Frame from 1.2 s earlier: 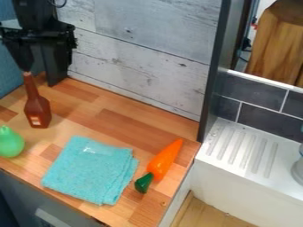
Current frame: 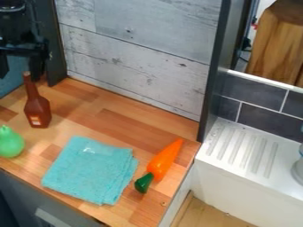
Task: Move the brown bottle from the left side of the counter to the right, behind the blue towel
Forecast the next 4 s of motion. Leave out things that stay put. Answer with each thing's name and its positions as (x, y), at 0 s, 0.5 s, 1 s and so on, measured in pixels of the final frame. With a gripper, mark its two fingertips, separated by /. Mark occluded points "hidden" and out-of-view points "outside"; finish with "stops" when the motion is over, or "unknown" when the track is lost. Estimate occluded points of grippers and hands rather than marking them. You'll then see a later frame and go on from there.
brown bottle: (36, 107) (32, 107) (28, 107) (56, 104) (106, 98) (129, 105) (131, 115) (128, 115) (128, 115)
black robot gripper: (1, 77)/(36, 80) (5, 81)/(31, 82) (9, 84)/(26, 84) (41, 82)/(54, 82) (92, 75)/(105, 77) (118, 82)/(130, 84) (121, 89)/(138, 92) (109, 77)/(136, 82) (82, 51)/(113, 55)

